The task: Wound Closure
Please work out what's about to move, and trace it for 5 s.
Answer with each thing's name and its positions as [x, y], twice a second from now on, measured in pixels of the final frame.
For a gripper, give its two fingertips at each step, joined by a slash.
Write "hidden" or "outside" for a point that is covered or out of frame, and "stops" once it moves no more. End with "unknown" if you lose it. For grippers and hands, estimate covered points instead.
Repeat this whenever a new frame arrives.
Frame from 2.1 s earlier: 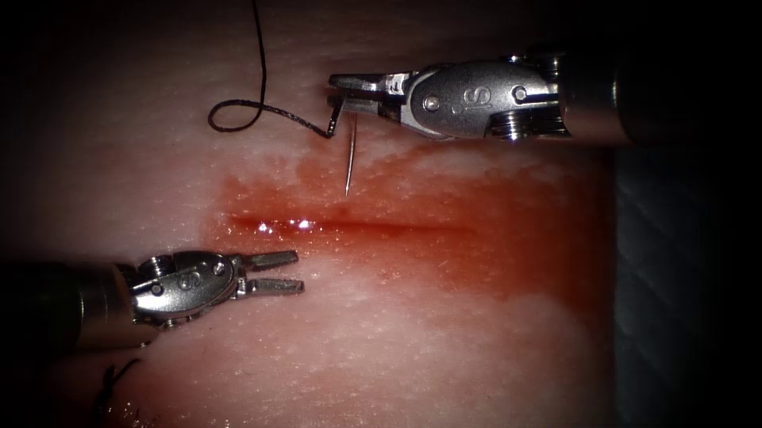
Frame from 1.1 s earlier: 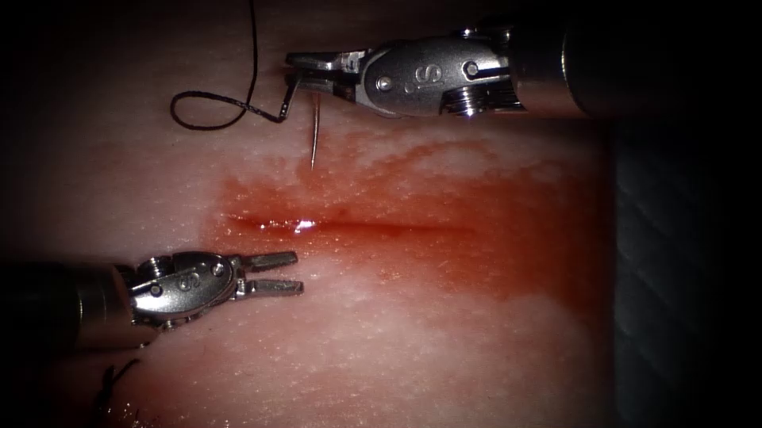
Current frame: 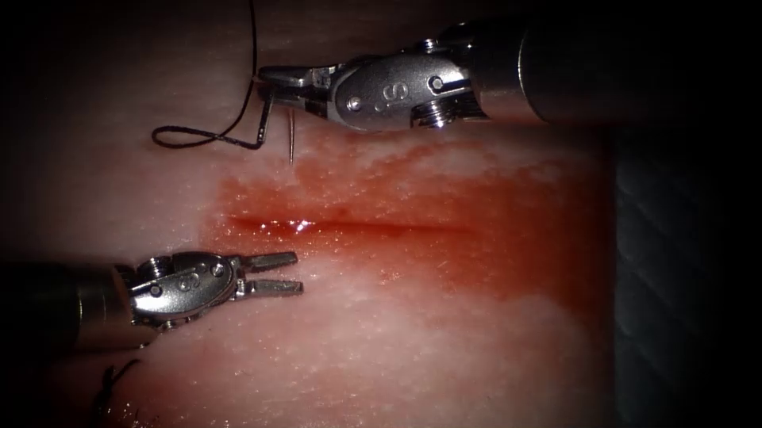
curved suture needle: [280, 119] [279, 124] [278, 129] [271, 147] [262, 174] [252, 201] [257, 213] [270, 217] [278, 221] [285, 224] [292, 228]
black suture thread: [223, 114] [223, 117] [224, 119] [221, 130] [215, 146] [209, 162] [211, 167] [215, 166] [217, 167] stops
left gripper: [295, 257]/[301, 288] [295, 257]/[301, 288] [294, 258]/[300, 289] [292, 259]/[298, 290] [290, 261]/[296, 291] [287, 262]/[293, 292] [284, 263]/[290, 293] [283, 265]/[289, 294] [281, 264]/[287, 292] [278, 261]/[284, 289] [276, 259]/[282, 285]
right gripper: [260, 73]/[258, 90] [260, 78]/[258, 96] [260, 83]/[258, 102] [255, 103]/[254, 122] [247, 131]/[246, 150] [240, 160]/[239, 179] [248, 173]/[246, 192] [263, 178]/[260, 197] [271, 182]/[267, 201] [276, 185]/[272, 203] [281, 187]/[277, 205]

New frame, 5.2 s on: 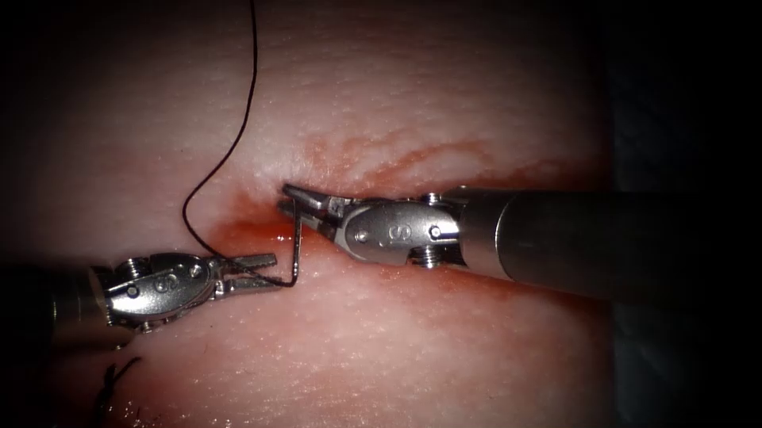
curved suture needle: [295, 229] [294, 230] [290, 232] [287, 230] [286, 219] [285, 208] [282, 206] [279, 207] [281, 205] [291, 196] [298, 187]
black suture thread: [224, 169] [222, 170] [220, 169] [216, 167] [216, 162] [216, 156] [213, 152] [212, 152] [215, 150] [225, 145] [232, 139]
left gripper: [275, 258]/[281, 283] [275, 258]/[280, 282] [273, 258]/[279, 281] [271, 258]/[277, 280] [273, 256]/[278, 278] [275, 252]/[279, 275] [273, 245]/[277, 270] [270, 247]/[276, 271] [272, 249]/[278, 271] [279, 249]/[284, 269] [283, 249]/[287, 268]
right gripper: [283, 188]/[279, 206] [281, 189]/[277, 207] [278, 190]/[273, 207] [276, 190]/[272, 208] [292, 177]/[288, 197] [304, 163]/[300, 193] [281, 160]/[279, 222] [267, 169]/[264, 204] [262, 169]/[260, 189] [270, 156]/[269, 175] [275, 142]/[274, 162]

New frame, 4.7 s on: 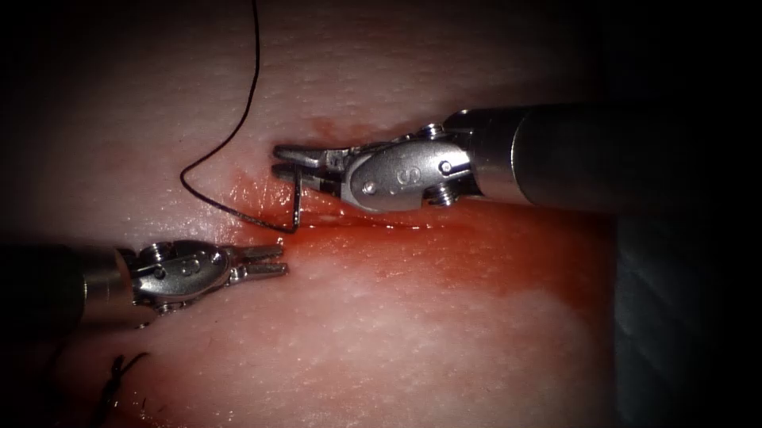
curved suture needle: [295, 193] [299, 184] [299, 174] [295, 167] [290, 163] [289, 157] [286, 163] [285, 173] [285, 185] [286, 196] [287, 197]
black suture thread: [229, 143] [234, 136] [236, 123] [233, 99] [227, 75] [228, 63] [231, 62] [231, 69] [230, 78] [229, 87] [229, 87]
right gripper: [274, 151]/[273, 170] [275, 136]/[274, 156] [276, 118]/[274, 139] [276, 103]/[272, 121] [275, 92]/[269, 106] [272, 88]/[265, 104] [267, 96]/[260, 110] [262, 113]/[256, 124] [259, 132]/[253, 143] [255, 152]/[250, 162] [258, 140]/[254, 161]

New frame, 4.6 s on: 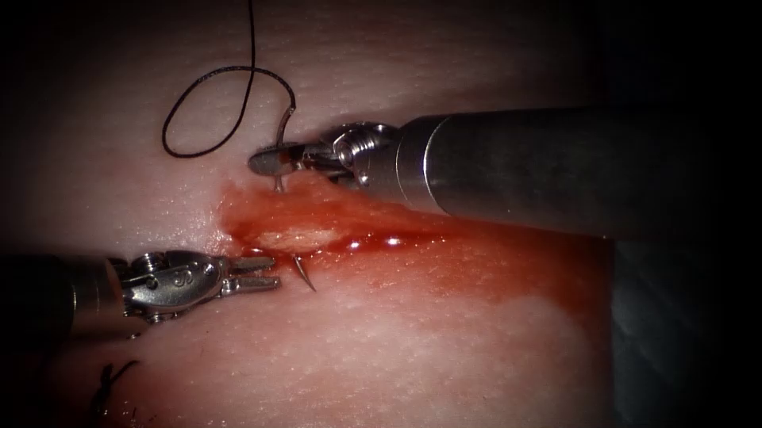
curved suture needle: [286, 199] [287, 197] [289, 195] [290, 187] [291, 176] [290, 178] [288, 185] [287, 192] stops
black suture thread: [229, 89] [229, 86] [230, 83] [230, 76] [230, 65] [227, 68] [222, 74] [218, 80] [213, 86] [223, 75] [227, 76]
right gripper: [255, 156]/[249, 165] [259, 136]/[255, 160] [263, 116]/[261, 154] [267, 111]/[264, 144] [272, 116]/[266, 131] [270, 128]/[265, 137] [263, 126]/[258, 143] [256, 119]/[249, 148] [249, 113]/[241, 152] [264, 115]/[256, 140] [266, 128]/[261, 139]

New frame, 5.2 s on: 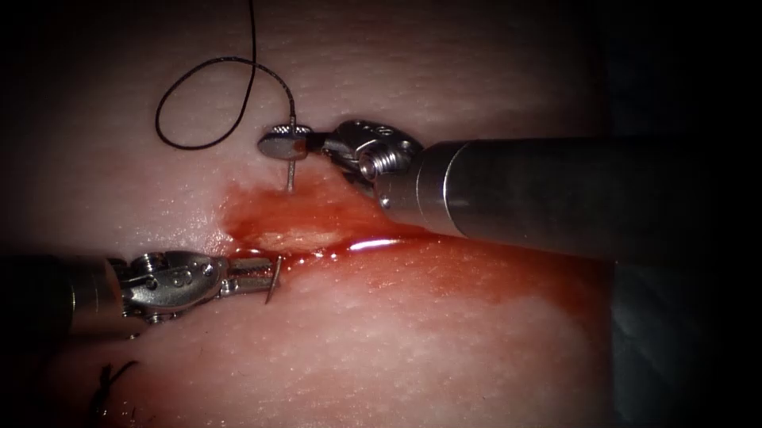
curved suture needle: [287, 202] [282, 225] [283, 227] [283, 217] [284, 209] [285, 207] [286, 201] [286, 219] [285, 230] [284, 223] [283, 214]
black suture thread: [225, 81] [217, 96] [218, 99] [215, 91] [213, 84] [214, 83] [223, 80] [221, 92] [218, 100] [215, 95] [213, 89]
right gripper: [263, 134]/[258, 145] [256, 175]/[251, 184] [256, 177]/[251, 187] [268, 146]/[255, 173] [275, 118]/[255, 160] [265, 108]/[247, 146] [262, 126]/[255, 142] [256, 160]/[253, 167] [254, 177]/[250, 184] [256, 158]/[243, 180] [261, 129]/[242, 161]

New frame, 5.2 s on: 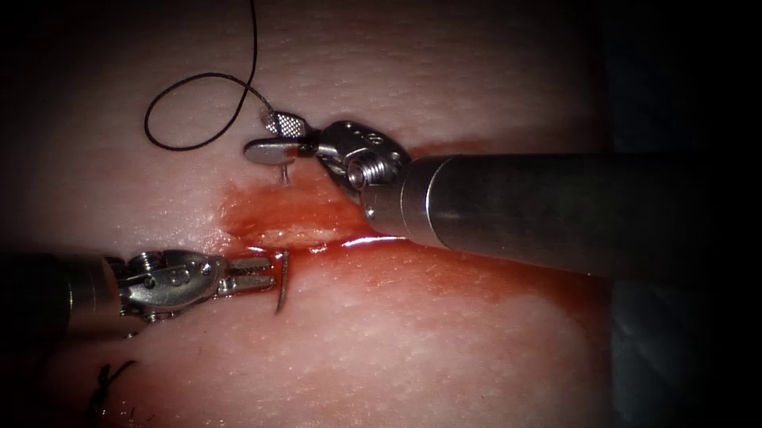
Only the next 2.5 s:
curved suture needle: [283, 210] [285, 208] [287, 216] [287, 224] [286, 230] [286, 234]
black suture thread: [213, 88] [221, 83] [231, 90] [231, 95] [229, 101] [229, 105]
right gripper: [264, 119]/[244, 151] [261, 139]/[255, 149] [267, 155]/[262, 163] [267, 160]/[262, 170] [264, 169]/[260, 178] [263, 175]/[258, 183]

